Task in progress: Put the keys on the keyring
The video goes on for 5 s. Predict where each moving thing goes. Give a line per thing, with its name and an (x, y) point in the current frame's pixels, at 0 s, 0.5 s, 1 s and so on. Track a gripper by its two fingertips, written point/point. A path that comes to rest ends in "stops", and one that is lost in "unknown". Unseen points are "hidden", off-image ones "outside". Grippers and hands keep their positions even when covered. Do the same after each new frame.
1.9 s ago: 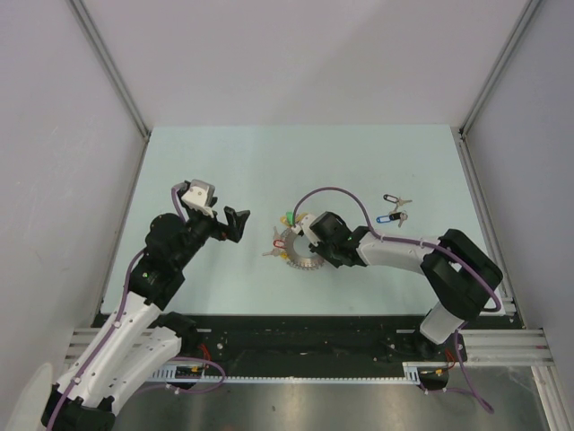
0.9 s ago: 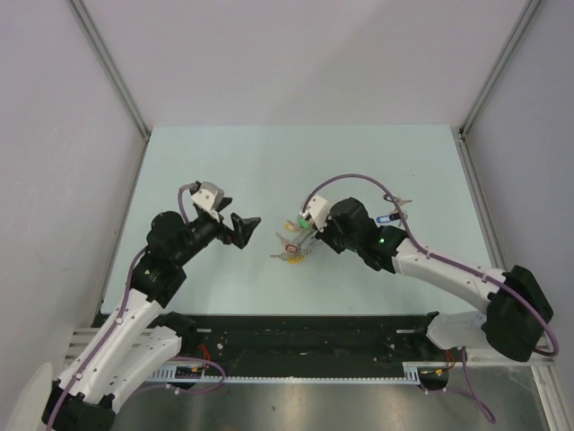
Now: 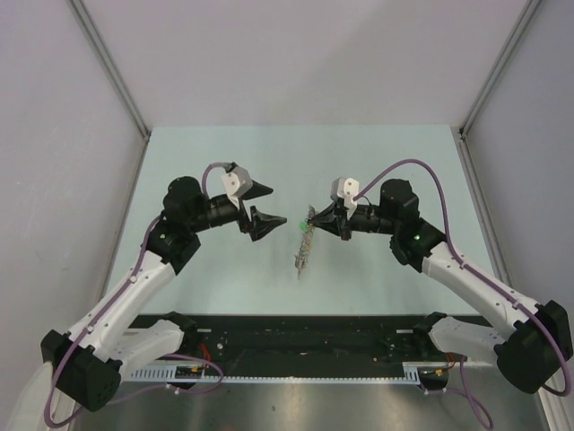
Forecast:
large keyring with coloured tags: (305, 241) (294, 246) (306, 251) (296, 251) (297, 253) (300, 261) (303, 259) (300, 259) (303, 259) (305, 259) (299, 255)
robot's left gripper: (274, 192)/(287, 219) (287, 207)/(293, 225) (296, 219)/(298, 230) (299, 230)/(299, 233) (299, 239)/(299, 239) (297, 244)/(297, 244) (297, 240)/(297, 240) (298, 237)/(299, 241) (299, 237)/(300, 243) (300, 239)/(300, 242) (300, 243)/(300, 243)
robot's right gripper: (308, 220)/(308, 220) (304, 227)/(304, 227) (301, 230)/(301, 230) (300, 232)/(300, 232) (298, 238)/(298, 238) stops

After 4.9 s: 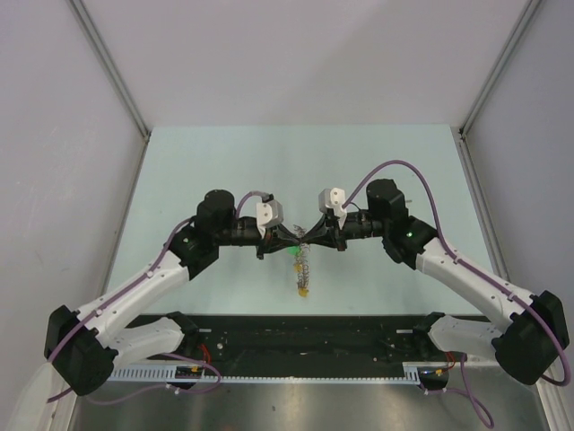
large keyring with coloured tags: (302, 259) (292, 244) (282, 230) (274, 229) stops
key with blue tag: hidden hidden (390, 217) (390, 217) (390, 217) (390, 217) (390, 218) (385, 224) (376, 235) (368, 246) (368, 246)
robot's left gripper: (301, 242)/(301, 242) (298, 238)/(298, 238) (277, 213)/(277, 213) (267, 212)/(267, 212) stops
robot's right gripper: (301, 239)/(301, 239) (312, 227)/(317, 212) (374, 206)/(390, 205) (400, 219)/(411, 221) (403, 217)/(412, 219) (392, 206)/(400, 207) (384, 211)/(389, 211) (382, 220)/(384, 220) (359, 235)/(364, 234) (369, 248)/(376, 251) (369, 237)/(373, 239)

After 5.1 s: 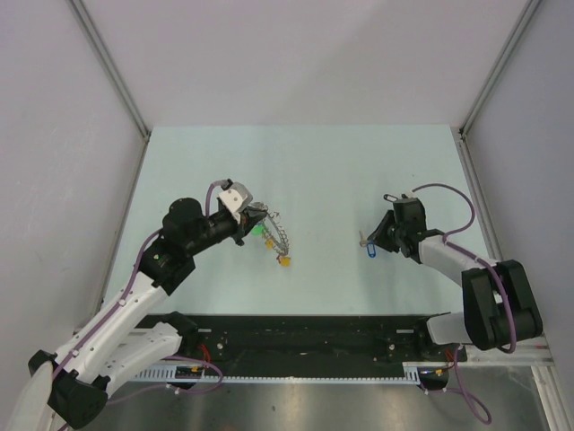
key with blue tag: (368, 246) (366, 245) (363, 235) (347, 229) (339, 243) (330, 255) (319, 246) stops
robot's right gripper: (370, 238)/(373, 240) (370, 241)/(372, 243) (367, 231)/(367, 231) (348, 211)/(348, 211) (346, 234)/(346, 234) (331, 250)/(331, 250) (318, 239)/(318, 239) (325, 244)/(331, 239) (329, 233)/(335, 231) (325, 240)/(329, 238) (325, 244)/(327, 243)

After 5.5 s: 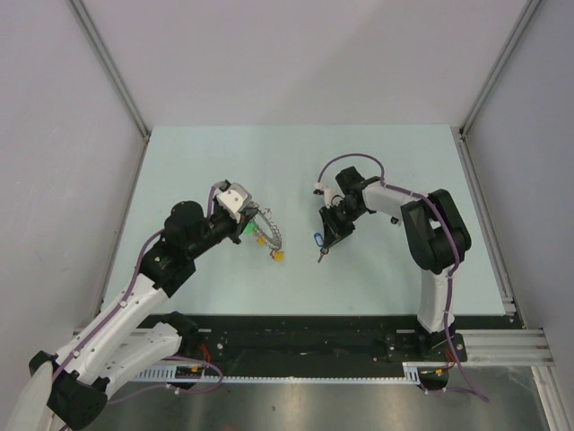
large keyring with coloured tags: (266, 229) (266, 229) (266, 230) (277, 236) (289, 240) (293, 245) (293, 248) stops
key with blue tag: (321, 247) (320, 247) (319, 239) (321, 218) (325, 212) (314, 225) (305, 231) (298, 232) stops
robot's left gripper: (256, 209)/(256, 209) (256, 209)/(256, 209) (257, 210)/(257, 210) (270, 218)/(270, 218) (285, 221)/(285, 221) (289, 225)/(289, 225) (289, 229)/(289, 229) stops
robot's right gripper: (326, 246)/(327, 246) (325, 247)/(325, 247) (325, 236)/(325, 236) (325, 209)/(325, 209) (327, 207)/(327, 207) (316, 217)/(316, 217) (306, 227)/(306, 227) (301, 229)/(301, 229) stops

